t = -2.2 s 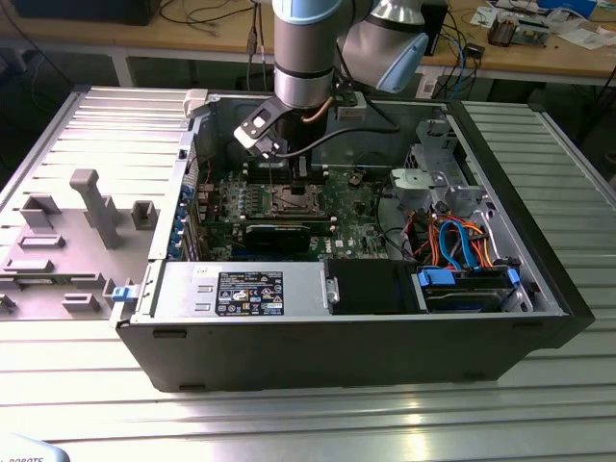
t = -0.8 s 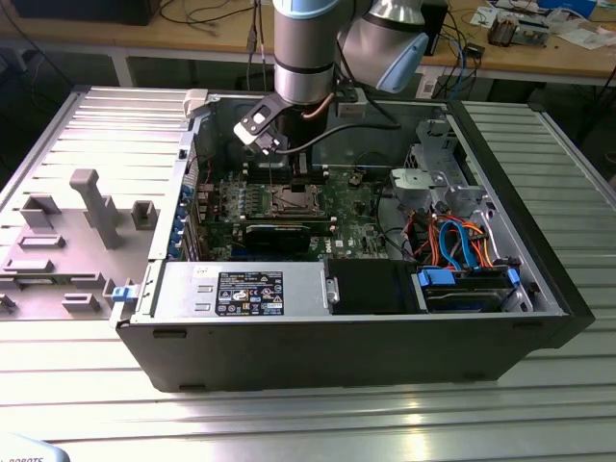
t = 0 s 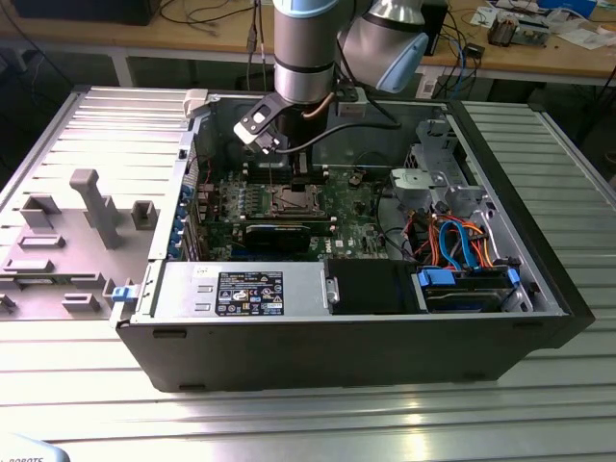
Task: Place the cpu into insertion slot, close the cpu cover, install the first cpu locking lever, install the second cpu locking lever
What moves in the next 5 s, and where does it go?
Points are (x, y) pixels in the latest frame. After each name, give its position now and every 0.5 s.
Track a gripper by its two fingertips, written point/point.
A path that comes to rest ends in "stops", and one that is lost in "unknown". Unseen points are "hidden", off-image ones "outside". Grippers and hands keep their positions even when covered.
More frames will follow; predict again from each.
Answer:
gripper: (297, 189)/(297, 189) (298, 186)/(298, 186) (298, 183)/(298, 183) (298, 182)/(298, 182) (298, 182)/(298, 182) (298, 182)/(298, 182) (298, 179)/(298, 179) (299, 172)/(299, 172) stops

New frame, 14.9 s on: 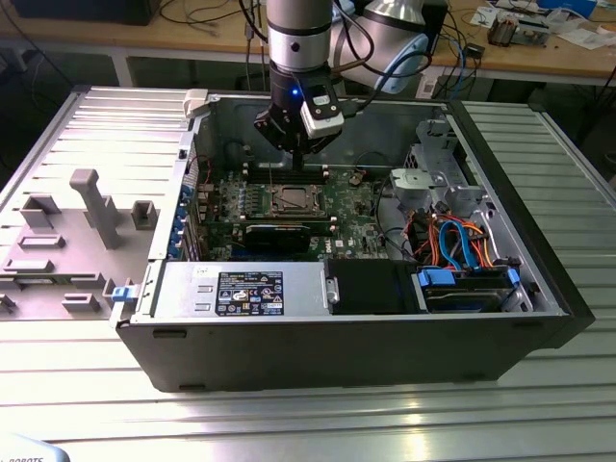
gripper: (298, 169)/(298, 169) (298, 169)/(298, 169) (287, 169)/(287, 169) (287, 169)/(287, 169) (287, 169)/(286, 169) (287, 169)/(286, 169) (287, 169)/(286, 169) (287, 169)/(286, 169) (285, 169)/(285, 169) (281, 169)/(280, 169) (270, 169)/(269, 169)

